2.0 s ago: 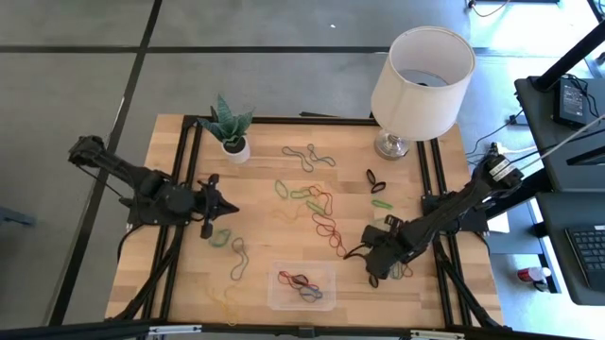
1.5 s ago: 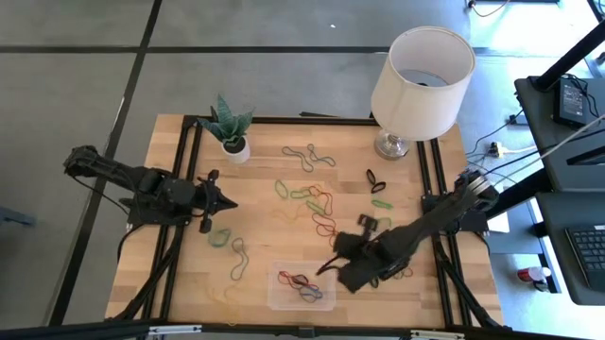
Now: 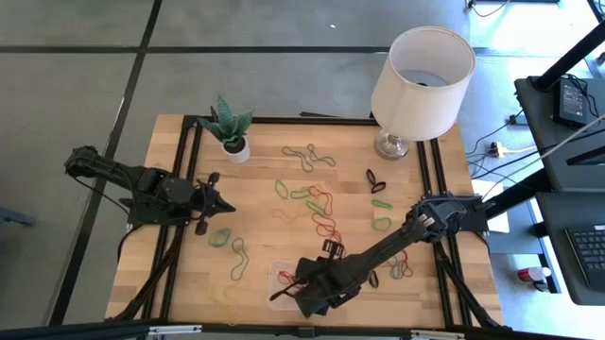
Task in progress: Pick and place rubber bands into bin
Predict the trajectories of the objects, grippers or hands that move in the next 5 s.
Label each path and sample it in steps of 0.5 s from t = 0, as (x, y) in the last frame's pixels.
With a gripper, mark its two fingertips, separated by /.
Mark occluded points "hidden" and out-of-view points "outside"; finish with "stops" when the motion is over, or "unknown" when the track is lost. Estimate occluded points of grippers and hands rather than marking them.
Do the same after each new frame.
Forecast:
robot's right gripper: (316, 275)/(318, 270) (326, 267)/(326, 266) (341, 249)/(341, 249) (338, 227)/(338, 225) (325, 209)/(328, 201) (326, 203)/(329, 197) (344, 194)/(344, 194) (332, 197)/(332, 197) (303, 243)/(303, 243) (306, 281)/(306, 281) (300, 284)/(301, 282)

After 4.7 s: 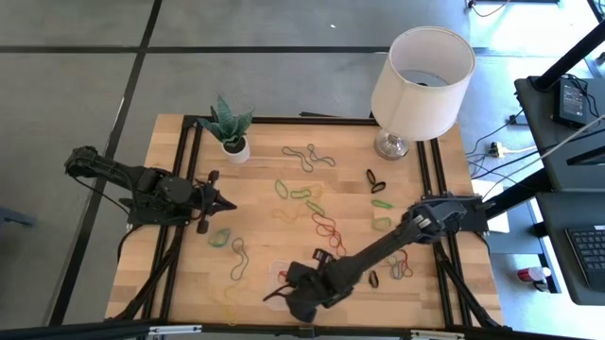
robot's left gripper: (237, 209)/(237, 209) (236, 209)/(236, 210) (236, 209)/(236, 209) (240, 211)/(240, 211) (244, 210)/(244, 210) (227, 220)/(230, 226) (223, 225)/(226, 231) (224, 230)/(225, 231) (231, 231)/(231, 232) (250, 223)/(250, 223) (285, 259)/(285, 259)
robot's right gripper: (303, 284)/(303, 284) (301, 285)/(303, 280) (316, 267)/(317, 263) (324, 245)/(324, 245) (354, 231)/(354, 231) (363, 228)/(363, 228) (363, 228)/(363, 228) (363, 228)/(363, 228) (364, 231)/(364, 230) (363, 228)/(363, 228) (369, 227)/(369, 227)

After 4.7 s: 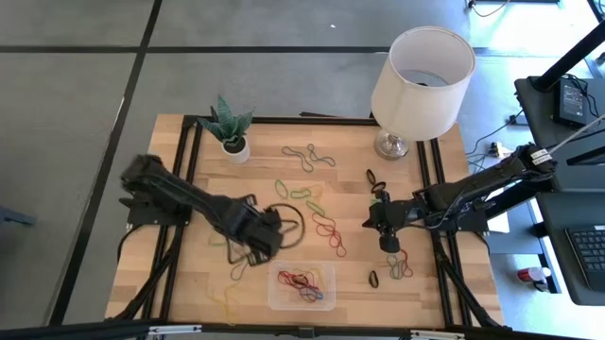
robot's left gripper: (263, 232)/(263, 233) (293, 276)/(293, 276) (288, 290)/(288, 291) (288, 286)/(290, 294) (304, 259)/(304, 259) (296, 249)/(296, 249) (262, 222)/(262, 222) (244, 210)/(244, 210) (244, 209)/(244, 209) (245, 208)/(245, 208) (239, 210)/(239, 210)
robot's right gripper: (363, 227)/(363, 227) (371, 228)/(371, 228) (371, 229)/(371, 229) (371, 231)/(371, 231) (364, 232)/(364, 231) (367, 222)/(367, 221) (395, 214)/(396, 214) (386, 220)/(391, 217) (388, 221)/(388, 220) (373, 216)/(373, 215) (337, 235)/(337, 235)

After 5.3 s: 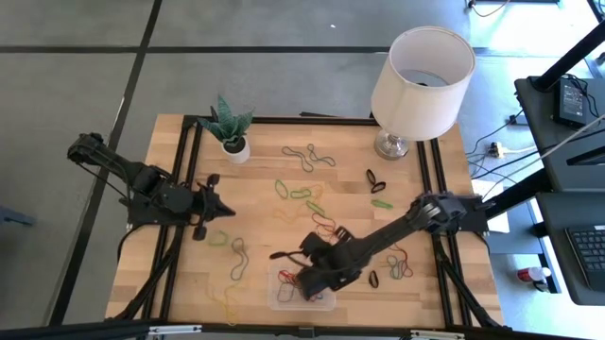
robot's left gripper: (236, 215)/(236, 215) (235, 218)/(235, 218) (234, 219)/(234, 219) (234, 219)/(234, 219) (236, 219)/(236, 219) (249, 227)/(249, 228) (248, 246)/(248, 246) (238, 264)/(238, 265) (234, 269)/(239, 276) (225, 283)/(231, 292) (226, 285)/(230, 290)
robot's right gripper: (319, 256)/(319, 256) (323, 276)/(323, 276) (322, 278)/(325, 274) (317, 273)/(319, 271) (314, 251)/(314, 251) (345, 235)/(345, 235) (366, 226)/(366, 226) stops

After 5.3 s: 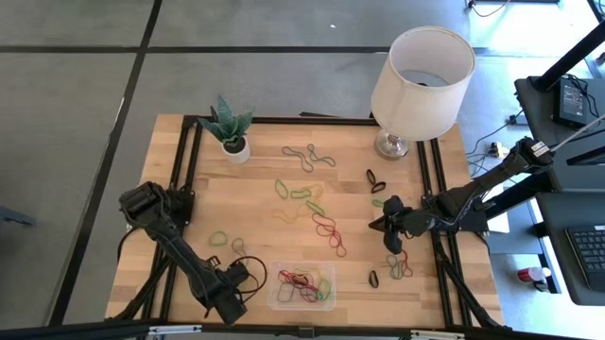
robot's left gripper: (228, 288)/(228, 288) (225, 283)/(225, 283) (262, 257)/(262, 257) (299, 262)/(299, 262) (293, 277)/(293, 277) (294, 282)/(294, 283) (297, 274)/(294, 282) (294, 258)/(294, 258) (282, 232)/(282, 232) (254, 212)/(254, 212) (244, 198)/(244, 198)
robot's right gripper: (369, 228)/(369, 227) (369, 227)/(369, 227) (369, 227)/(369, 227) (369, 227)/(369, 227) (369, 227)/(369, 227) (369, 227)/(369, 227) (369, 227)/(369, 227) (369, 227)/(369, 227) (368, 227)/(368, 227) (361, 200)/(361, 200) (367, 175)/(369, 174)

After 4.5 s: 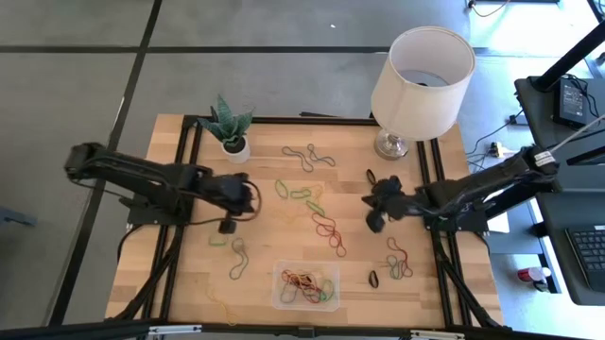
black rubber band: (371, 177) hidden hidden hidden hidden hidden hidden hidden hidden hidden (301, 297)
robot's left gripper: (254, 212)/(254, 212) (244, 198)/(244, 198) stops
robot's right gripper: (361, 200)/(361, 200) (367, 175)/(369, 174) (367, 180)/(375, 177) (368, 180)/(368, 180) (356, 196)/(356, 196) (322, 243)/(322, 243) (301, 279)/(301, 279) (310, 291)/(311, 289) (305, 288)/(311, 278) (301, 248)/(301, 247) (281, 192)/(283, 189)

